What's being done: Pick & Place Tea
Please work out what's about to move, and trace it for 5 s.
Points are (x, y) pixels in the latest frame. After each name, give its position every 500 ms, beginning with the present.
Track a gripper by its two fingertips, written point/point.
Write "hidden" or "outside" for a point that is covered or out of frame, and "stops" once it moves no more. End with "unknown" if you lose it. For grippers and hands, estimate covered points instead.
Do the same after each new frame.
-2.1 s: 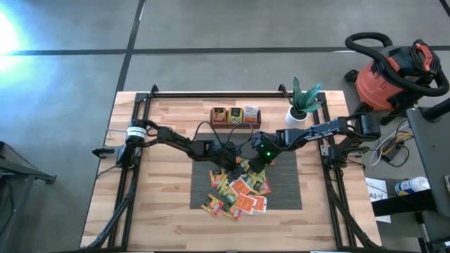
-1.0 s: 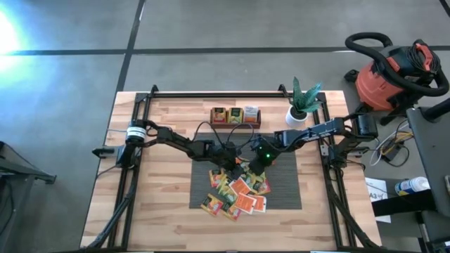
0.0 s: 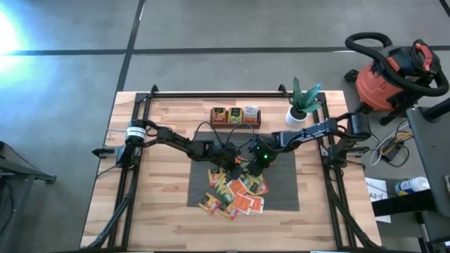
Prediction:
green tea packet: (243, 167) (244, 166) (245, 166) (245, 166) (244, 165) (243, 162) (236, 134) (236, 101) (235, 91) (231, 86) (224, 90)
robot's left gripper: (242, 170)/(243, 172) (242, 170)/(243, 172) (242, 170)/(243, 172) (241, 170)/(243, 172) (241, 170)/(243, 172) (242, 166)/(244, 167) (232, 142)/(235, 145) (221, 117)/(224, 118) (227, 108)/(228, 109) (220, 100)/(220, 100) (220, 98)/(220, 99)
robot's right gripper: (251, 175)/(254, 173) (249, 169)/(252, 167) (250, 167)/(254, 164) (246, 168)/(250, 165) (250, 170)/(251, 168) (248, 166)/(248, 166) (236, 137)/(236, 137) (241, 105)/(241, 105) (242, 95)/(242, 95) (234, 97)/(234, 97) (227, 97)/(227, 97)

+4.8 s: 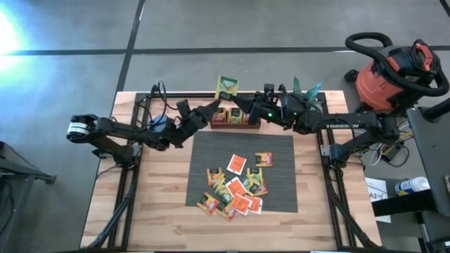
green tea packet: (226, 89) (220, 93) (219, 99) (222, 119) (221, 135) (219, 139) (218, 139) (217, 139) (216, 138) (214, 137) (220, 124)
robot's left gripper: (220, 99)/(220, 100) (219, 98)/(219, 98) (222, 101)/(222, 101) (224, 114)/(224, 114) (220, 141)/(220, 141) (213, 144)/(213, 144) (216, 142)/(216, 142) (216, 141)/(216, 142) (214, 136)/(216, 140) (201, 130)/(203, 133) (201, 123)/(203, 126)
robot's right gripper: (231, 97)/(231, 97) (225, 100)/(225, 100) (222, 106)/(222, 106) (233, 119)/(235, 117) (235, 133)/(236, 130) (228, 134)/(228, 127) (221, 142)/(220, 134) (219, 140)/(219, 138) (223, 141)/(223, 141) (220, 134)/(220, 134) (228, 119)/(228, 119)

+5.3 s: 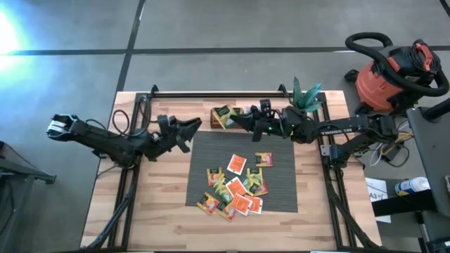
green tea packet: (225, 116) (223, 116) (223, 119) (222, 122) (222, 127) (224, 137) (227, 138) (231, 140) stops
robot's left gripper: (201, 119)/(202, 121) (211, 117)/(211, 119) (210, 113)/(211, 115) (218, 116)/(218, 117) (220, 118)/(220, 118) (222, 130)/(222, 130) (230, 134)/(230, 134) (232, 136)/(232, 136) stops
robot's right gripper: (230, 116)/(230, 116) (228, 116)/(228, 116) (227, 118)/(227, 118) (227, 120)/(227, 120) (226, 124)/(226, 123) (233, 141)/(234, 138) (236, 136)/(236, 131) (237, 138)/(236, 133) stops

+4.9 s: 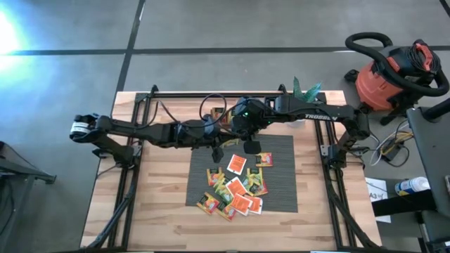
green tea packet: (231, 139) (232, 129) (233, 119) (235, 116) stops
robot's left gripper: (232, 137)/(232, 137) (230, 136)/(231, 138) (224, 132)/(226, 134) (221, 134)/(222, 136) (219, 134)/(221, 136) (219, 134)/(221, 136) (212, 137)/(214, 139) (208, 141)/(210, 144) (213, 154)/(214, 156) (228, 158)/(229, 160) (251, 149)/(252, 150)
robot's right gripper: (235, 138)/(235, 136) (235, 135)/(235, 135) (236, 118)/(236, 118) (237, 116)/(237, 116) (238, 117)/(238, 117) (240, 117)/(241, 112) (245, 121)/(246, 116) (255, 151)/(256, 147) (264, 162)/(266, 159) (272, 163)/(275, 161) (270, 163)/(272, 162)

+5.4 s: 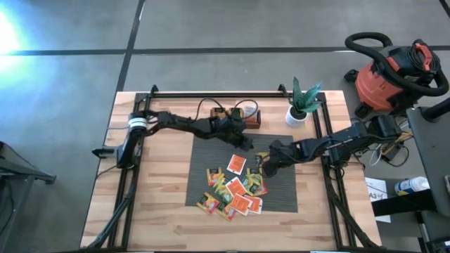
yellow and red tea packet: (264, 160) (262, 160) (262, 160) (262, 160) (262, 160) (262, 160) (262, 159) (260, 157) (251, 147) (238, 138) (236, 138)
robot's left gripper: (251, 147)/(253, 147) (254, 147)/(256, 148) (252, 154)/(253, 155) (251, 152)/(254, 153) (252, 153)/(256, 155) (255, 156)/(259, 157) (257, 157)/(259, 158) (256, 159)/(256, 159) (243, 147)/(243, 147) (231, 138)/(231, 138) (226, 139)/(226, 139)
robot's right gripper: (269, 164)/(270, 163) (268, 165)/(269, 164) (267, 164)/(268, 164) (266, 164)/(267, 164) (266, 164)/(267, 164) (265, 164)/(266, 164) (265, 164)/(266, 164) (264, 163)/(264, 163) (262, 147)/(263, 146) (248, 141)/(249, 136) (232, 143)/(234, 136)

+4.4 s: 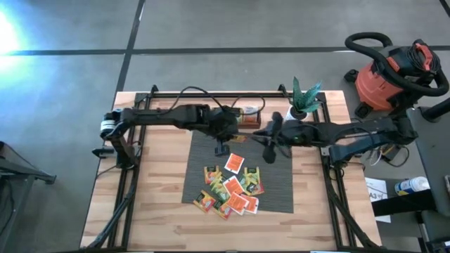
robot's left gripper: (232, 138)/(232, 138) (226, 139)/(226, 139) (226, 139)/(226, 139) (224, 141)/(224, 141) (223, 144)/(223, 144) (225, 143)/(225, 143) stops
robot's right gripper: (252, 139)/(253, 135) (234, 143)/(236, 135) (232, 144)/(232, 141) (232, 142)/(232, 142) (231, 146)/(232, 139) (232, 145)/(233, 140) (232, 144)/(232, 144) (232, 143)/(233, 140) (232, 146)/(233, 139) (232, 144)/(232, 143) (233, 143)/(233, 143)

